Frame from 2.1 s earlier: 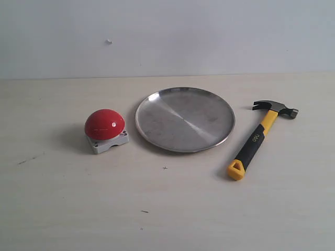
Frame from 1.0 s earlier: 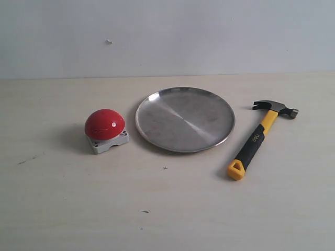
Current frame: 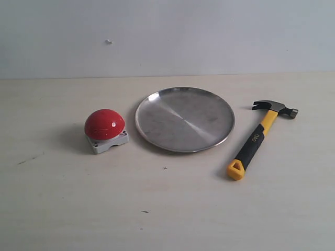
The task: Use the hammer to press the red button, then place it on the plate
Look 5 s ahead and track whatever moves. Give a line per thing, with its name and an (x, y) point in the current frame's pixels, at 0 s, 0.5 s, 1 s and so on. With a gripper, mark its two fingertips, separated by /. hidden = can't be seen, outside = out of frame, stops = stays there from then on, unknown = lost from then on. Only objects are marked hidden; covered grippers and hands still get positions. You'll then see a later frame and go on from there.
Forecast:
robot's right gripper: outside outside outside outside outside (286, 60)/(286, 60) (256, 112)/(256, 112) (243, 112)/(243, 112) (253, 114)/(253, 114) (264, 115)/(274, 122) (249, 100)/(267, 113)

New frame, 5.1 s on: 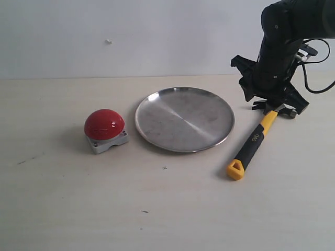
robot's right gripper: (249, 100)/(267, 113) (249, 100)/(267, 113) (256, 95)/(275, 107) (259, 91)/(279, 103) (260, 94)/(280, 104) (260, 94)/(281, 104) (269, 102)/(289, 112) (265, 109)/(285, 120) (261, 99)/(278, 112) (263, 109)/(281, 119) (262, 116)/(279, 127)

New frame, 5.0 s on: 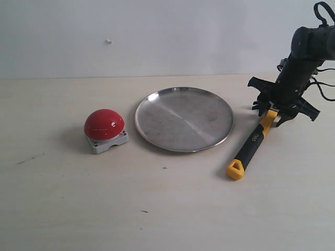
yellow and black claw hammer: (260, 135) (260, 135) (259, 135) (259, 135) (259, 135) (259, 135) (263, 139) (274, 145) (287, 143) (262, 149) (214, 169)
robot's right gripper: (262, 116)/(279, 127) (261, 115)/(279, 124) (265, 117)/(276, 123) (265, 118)/(276, 124) (265, 118)/(276, 124) (265, 118)/(276, 124) (265, 119)/(276, 125) (269, 124)/(281, 126) (268, 121)/(281, 121) (246, 108)/(257, 111) (206, 115)/(210, 123)

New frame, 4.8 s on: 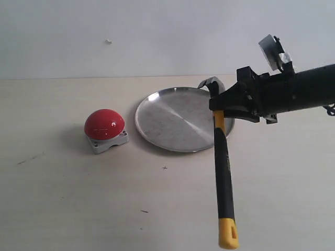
yellow and black claw hammer: (222, 159) (202, 183) (177, 176) (174, 172) (173, 172) (170, 170) (171, 169) (168, 160) (167, 149) (168, 139) (172, 136)
robot's left gripper: outside outside outside outside outside outside outside outside outside outside (30, 79)/(30, 79)
robot's right gripper: (211, 105)/(218, 112) (189, 126)/(194, 132) (158, 115)/(164, 121) (159, 112)/(166, 118) (158, 112)/(164, 117) (155, 110)/(161, 116) (157, 111)/(164, 116) (154, 96)/(161, 102) (156, 86)/(163, 93) (160, 84)/(168, 90) (167, 85)/(176, 92)

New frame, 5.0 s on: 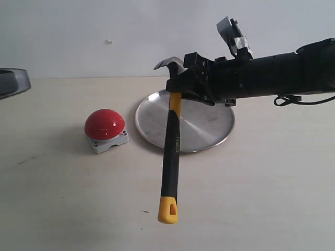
yellow and black claw hammer: (172, 136) (171, 120) (173, 119) (174, 119) (175, 118) (175, 117) (174, 116) (174, 115) (174, 115) (176, 109) (178, 104)
robot's left gripper: (30, 79)/(30, 79) (85, 118)/(99, 114) (131, 130)/(147, 126) (140, 146)/(160, 147) (155, 148)/(178, 152) (171, 150)/(194, 155) (173, 150)/(195, 155) (183, 148)/(206, 154) (183, 149)/(195, 151) (182, 140)/(194, 143) (179, 123)/(190, 126)
robot's right gripper: (167, 85)/(176, 92) (168, 70)/(178, 77) (171, 70)/(180, 78) (173, 71)/(183, 78) (175, 71)/(185, 78) (175, 71)/(185, 78) (174, 69)/(183, 77) (174, 68)/(183, 76) (174, 68)/(183, 75) (173, 62)/(182, 71) (167, 57)/(185, 77)

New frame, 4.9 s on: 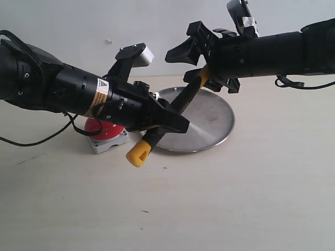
yellow and black claw hammer: (178, 105) (178, 97) (175, 88) (162, 78) (153, 73) (121, 65) (70, 88) (17, 95) (11, 94) (4, 92) (1, 88)
robot's left gripper: (180, 124)/(191, 127) (176, 109)/(186, 111) (171, 102)/(182, 104) (158, 97)/(169, 98) (152, 90)/(163, 90) (128, 80)/(139, 80) (72, 107)/(85, 108) (15, 132)/(30, 132) (22, 135)/(37, 135) outside/(10, 138) outside/(0, 124)
robot's right gripper: (166, 57)/(184, 77) (172, 54)/(191, 77) (172, 49)/(191, 72) (175, 52)/(195, 76) (207, 80)/(226, 87) (281, 148)/(281, 148) (284, 170)/(285, 170) (280, 174)/(280, 173) (293, 185)/(293, 185) stops

